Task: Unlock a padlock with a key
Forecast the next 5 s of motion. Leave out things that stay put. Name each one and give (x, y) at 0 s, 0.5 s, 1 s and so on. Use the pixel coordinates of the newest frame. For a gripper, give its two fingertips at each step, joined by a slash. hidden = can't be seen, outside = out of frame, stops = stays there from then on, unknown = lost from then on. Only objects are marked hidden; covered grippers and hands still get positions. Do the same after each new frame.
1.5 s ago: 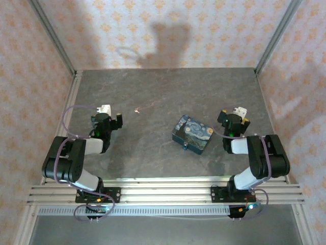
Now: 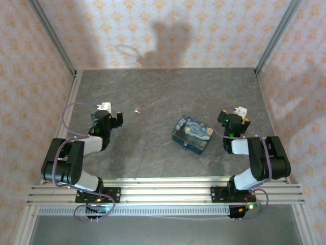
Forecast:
blue Starry Night tin box: (193, 135) (191, 132) (190, 130) (189, 128) (174, 103) stops
small blue padlock: (185, 147) (184, 145) (184, 143) (183, 140) (172, 116) stops
robot's left gripper: (100, 112)/(118, 112) (115, 102)/(131, 102) (165, 124)/(175, 126) (174, 120)/(177, 121) (159, 100)/(161, 100) (150, 99)/(158, 99) (131, 100)/(139, 101) (132, 108)/(138, 108) (134, 109)/(139, 109) (136, 109)/(139, 109) (137, 116)/(137, 116)
robot's right gripper: (227, 114)/(245, 117) (229, 109)/(245, 115) (208, 139)/(223, 146) (201, 127)/(211, 131) (182, 98)/(191, 99) (180, 96)/(194, 97) (184, 107)/(198, 108) (188, 116)/(202, 118) (187, 116)/(202, 118) (188, 117)/(202, 119) (190, 119)/(204, 122)

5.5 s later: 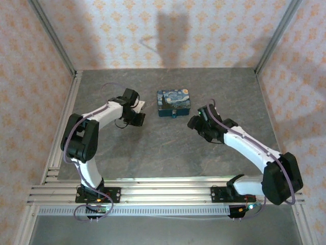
small silver key: hidden hidden (160, 116) (163, 117) (165, 118) (168, 118) (173, 112) (172, 107) (171, 105) stops
robot's left gripper: (142, 123)/(142, 123) (148, 122)/(148, 122) (159, 119)/(159, 119) (163, 118)/(163, 118) (165, 120)/(165, 120) (165, 120)/(165, 120) (157, 108)/(164, 112) (163, 102)/(167, 104) (166, 102)/(168, 103) stops
robot's right gripper: (192, 126)/(206, 130) (186, 124)/(197, 128) (171, 111)/(180, 114) (168, 112)/(174, 114) (168, 114)/(171, 115) (169, 114)/(169, 114) (179, 103)/(179, 103) (174, 101)/(174, 100) (172, 96)/(173, 96) stops

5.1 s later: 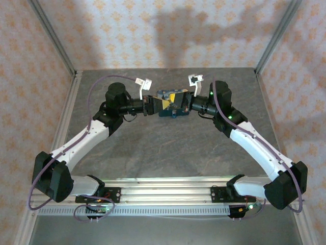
blue Starry Night tin box: (174, 103) (174, 103) (174, 103) (174, 103) (174, 103) (174, 103) (174, 103) (174, 103) (174, 104) (173, 109) (171, 119)
small blue padlock: (174, 116) (174, 116) (174, 116) (174, 116) (174, 116) (174, 116) (174, 116) (174, 116) (174, 116) (173, 122) (171, 133)
small silver key: (170, 104) (171, 103) (171, 103) (172, 101) (173, 99) (173, 99) (162, 99) (155, 100) hidden hidden hidden
robot's left gripper: (168, 102)/(169, 103) (168, 103)/(169, 104) (170, 99)/(171, 99) (170, 99)/(172, 98) (171, 99)/(172, 99) (172, 99)/(172, 99) (165, 101)/(165, 101) (151, 101)/(151, 101) (152, 100)/(152, 100) (153, 114)/(153, 114) (150, 117)/(150, 117)
robot's right gripper: (172, 95)/(172, 95) (171, 95)/(171, 95) (172, 97)/(172, 97) (175, 94)/(175, 94) (175, 92)/(175, 92) (175, 91)/(175, 91) (176, 94)/(186, 93) (189, 93)/(200, 96) (182, 99)/(192, 101) (180, 109)/(189, 110) (184, 117)/(196, 119)

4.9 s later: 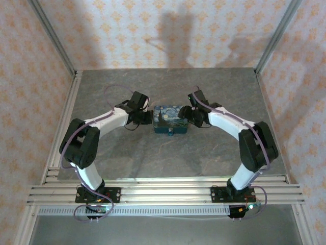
small silver key: hidden hidden hidden hidden (142, 136) hidden hidden hidden hidden (148, 144) (154, 143)
robot's left gripper: (151, 118)/(151, 118) (139, 120)/(139, 120) (138, 133)/(138, 133) (139, 136)/(139, 136) (140, 137)/(140, 137) (139, 137)/(139, 137) (139, 138)/(139, 138) (139, 138)/(139, 138) (140, 139)/(140, 139) (147, 144)/(147, 145) (151, 142)/(151, 142)
robot's right gripper: (182, 117)/(193, 119) (183, 131)/(195, 131) (167, 135)/(177, 133) (168, 130)/(176, 129) (168, 132)/(176, 130) (165, 129)/(173, 128) (165, 128)/(172, 127) (167, 127)/(172, 127) (169, 127)/(171, 126) (166, 130)/(169, 129) (169, 131)/(172, 131)

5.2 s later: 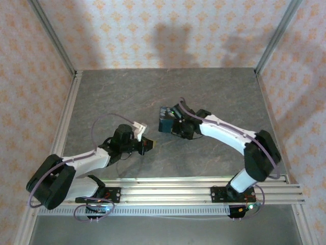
blue Starry Night tin box: (175, 121) (181, 122) (184, 122) stops
small silver key: (156, 142) (164, 139) (171, 136) (178, 134) (177, 132) stops
robot's left gripper: (156, 142)/(156, 142) (167, 141)/(167, 141) (173, 136)/(173, 136) (176, 135)/(176, 135) (175, 133)/(175, 133) (174, 132)/(174, 132) (174, 133)/(174, 133) (175, 132)/(175, 132) stops

